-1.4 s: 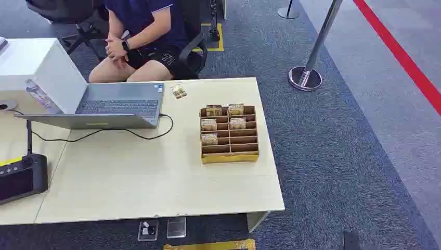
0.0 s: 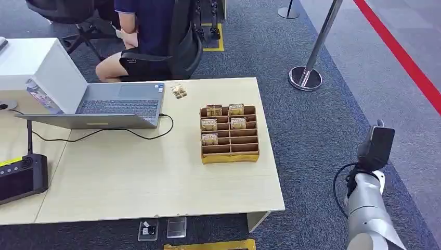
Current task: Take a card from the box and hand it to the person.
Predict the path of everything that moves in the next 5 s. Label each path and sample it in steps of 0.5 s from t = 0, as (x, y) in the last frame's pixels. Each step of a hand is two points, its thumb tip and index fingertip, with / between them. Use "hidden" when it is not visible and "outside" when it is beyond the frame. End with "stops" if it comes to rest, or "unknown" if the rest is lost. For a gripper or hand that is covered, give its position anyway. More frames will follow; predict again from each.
five-fingered robot hand: (361, 148)/(380, 121) (350, 136)/(368, 106) (339, 124)/(357, 91) (329, 113)/(346, 76) (276, 129)/(305, 80) (252, 131)/(280, 83) (254, 124)/(271, 82) (252, 119)/(256, 81) (241, 115)/(242, 93) (234, 115)/(232, 98) (233, 119)/(232, 100)

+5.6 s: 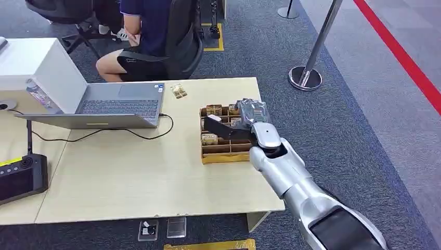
gold card in clear sleeve: (238, 124) (238, 124) (238, 124) (238, 124) (238, 124) (238, 124) hidden hidden hidden (238, 87) (229, 87)
five-fingered robot hand: (236, 122)/(236, 106) (239, 126)/(240, 113) (238, 125)/(239, 115) (237, 124)/(239, 116) (236, 124)/(238, 116) (235, 122)/(237, 114) (234, 118)/(235, 109) (233, 113)/(233, 105) (234, 104)/(234, 96) (240, 92)/(240, 85) (231, 90)/(232, 84)
human hand (with watch) on the right: outside outside outside outside outside (121, 21)/(118, 30) (122, 21)/(118, 30) (123, 21)/(118, 30) (116, 30)/(112, 37) (122, 37)/(118, 44) (134, 47)/(131, 54)
human hand on the left: (138, 41)/(135, 46) outside (136, 41)/(134, 47) (135, 44)/(131, 50) (133, 47)/(128, 52) (131, 48)/(126, 54) (131, 48)/(125, 54) (131, 48)/(125, 54) outside (132, 50)/(129, 57) (134, 58)/(131, 66)

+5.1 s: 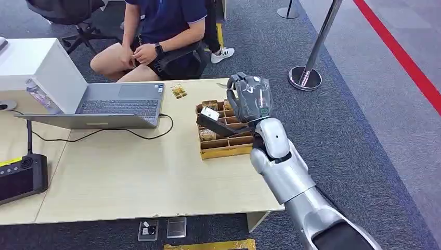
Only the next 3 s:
gold card in clear sleeve: (227, 87) (214, 84) (201, 82) (187, 79) (183, 91) stops
five-fingered robot hand: (229, 90)/(229, 84) (223, 92)/(224, 79) (217, 94)/(218, 74) (211, 96)/(213, 68) (215, 92)/(226, 50) (263, 77)/(280, 40) (308, 73)/(324, 45)
human hand (with watch) on the right: (137, 49)/(134, 57) (154, 58)/(152, 65) (171, 67)/(170, 74) (188, 76)/(189, 83) (192, 87)/(189, 94) (209, 93)/(209, 100) (205, 95)/(209, 101)
human hand on the left: (134, 60)/(131, 68) (139, 64)/(135, 72) (144, 67)/(139, 75) (149, 71)/(143, 79) stops

